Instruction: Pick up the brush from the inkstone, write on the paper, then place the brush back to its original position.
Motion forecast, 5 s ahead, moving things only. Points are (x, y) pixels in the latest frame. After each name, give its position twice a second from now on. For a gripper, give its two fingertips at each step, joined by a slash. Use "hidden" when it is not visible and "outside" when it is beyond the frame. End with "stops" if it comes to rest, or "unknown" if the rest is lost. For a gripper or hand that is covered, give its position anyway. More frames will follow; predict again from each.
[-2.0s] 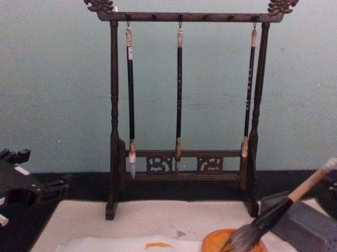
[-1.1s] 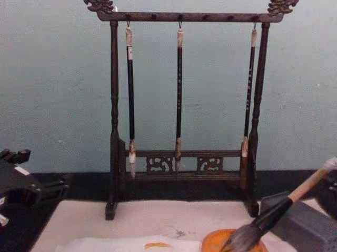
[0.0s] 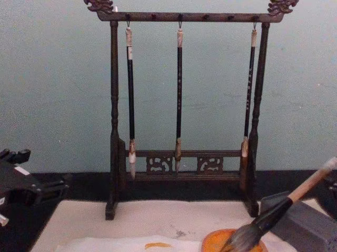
large calligraphy brush: (276, 211) (276, 211) (276, 211) (276, 211) (276, 211) (276, 211) (276, 211) (276, 211) (276, 210) (276, 208) (274, 203)
robot's right gripper: (326, 178)/outside (327, 178)/outside (332, 176)/outside (324, 167)/outside (312, 159)/(336, 189) (301, 158)/(323, 188) (300, 157)/(321, 187) (302, 160)/(318, 184) (308, 168)/(314, 177) (310, 170)/(314, 175) (305, 154)/(309, 160)

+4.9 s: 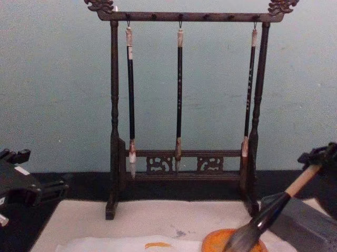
large calligraphy brush: (275, 207) (268, 178) (254, 156) (228, 148) (200, 147) (183, 151) (177, 156) (176, 159) (175, 163) (173, 171) (176, 176)
robot's right gripper: (306, 158)/(310, 164) (298, 122)/(302, 127) (278, 90)/(283, 93) (241, 75)/(248, 76) (204, 75)/(210, 75) (180, 81)/(187, 80) (176, 85)/(184, 83) (173, 93)/(180, 90) (170, 97)/(177, 95) (166, 106)/(173, 103) (166, 111)/(174, 108)

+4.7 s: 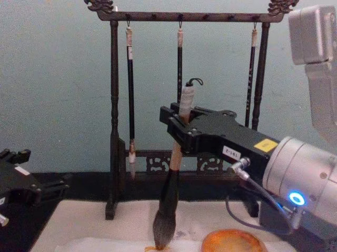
large calligraphy brush: (173, 174) (178, 177) (186, 171) (196, 151) (222, 147) (257, 155) (269, 174) (272, 186) (273, 194) (273, 199) (273, 202)
robot's right gripper: (165, 109)/(173, 106) (168, 111)/(175, 107) (173, 110)/(180, 106) (184, 84)/(192, 81) (229, 62)/(236, 62) (280, 85)/(285, 88) (296, 113)/(300, 118) (299, 130)/(303, 135) (299, 140)/(303, 145) (300, 146)/(304, 151) (300, 151)/(304, 156)

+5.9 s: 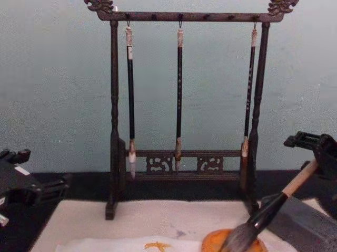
robot's right gripper: (292, 142)/(308, 162) (289, 138)/(312, 167) (289, 138)/(312, 168) (292, 144)/(315, 173) (297, 154)/(321, 183) (308, 156)/(332, 187) (324, 151)/outside (297, 137)/(335, 141) (279, 170)/(321, 152) (289, 179)/(332, 160) (290, 179)/(332, 160)

